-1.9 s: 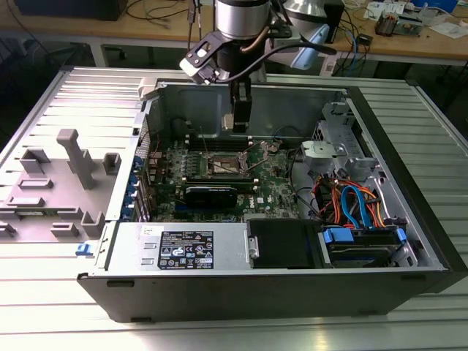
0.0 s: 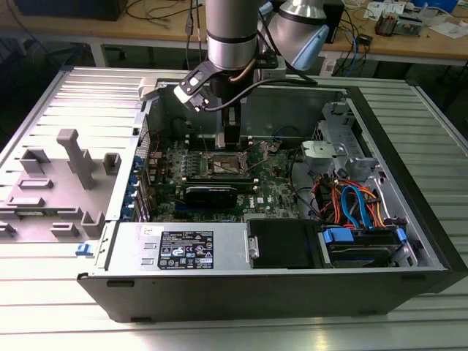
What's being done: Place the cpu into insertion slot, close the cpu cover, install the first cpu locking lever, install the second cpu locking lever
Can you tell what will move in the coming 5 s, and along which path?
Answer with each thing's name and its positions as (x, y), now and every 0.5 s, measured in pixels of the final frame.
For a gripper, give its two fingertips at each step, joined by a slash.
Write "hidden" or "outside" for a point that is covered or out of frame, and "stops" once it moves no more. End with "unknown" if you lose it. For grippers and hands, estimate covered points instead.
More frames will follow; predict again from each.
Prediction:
square silver CPU: (227, 141) (227, 143) (227, 144) (227, 144) (227, 148) (226, 151) (226, 155) (226, 158) stops
gripper: (231, 149)/(230, 134) (231, 152)/(230, 137) (231, 152)/(230, 137) (231, 152)/(230, 137) (230, 154)/(230, 139) (230, 158)/(230, 143) (230, 162)/(229, 148) (229, 166)/(228, 151) stops

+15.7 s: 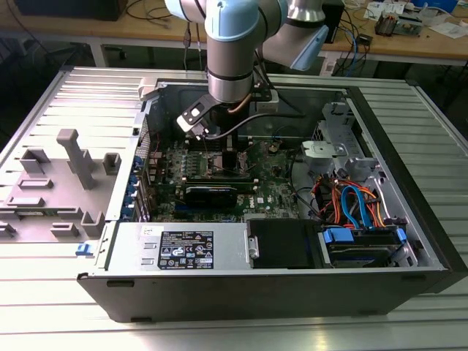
gripper: (228, 172)/(228, 156) (228, 172)/(228, 156) (229, 167)/(228, 152) (229, 157)/(229, 157) (229, 157)/(229, 157) (229, 157)/(229, 157) (229, 156)/(229, 156) stops

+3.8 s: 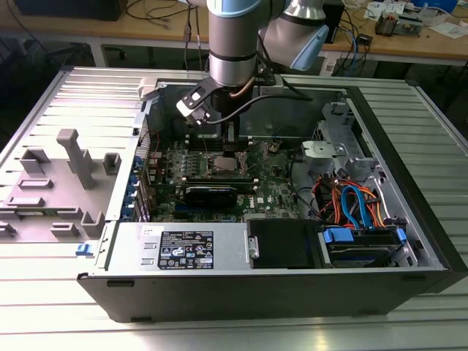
gripper: (229, 156)/(229, 156) (229, 155)/(229, 154) (229, 153)/(229, 153) (229, 153)/(229, 152) (229, 152)/(229, 152) (230, 151)/(229, 151) (230, 149)/(230, 149) (230, 147)/(230, 147) (230, 146)/(230, 145) stops

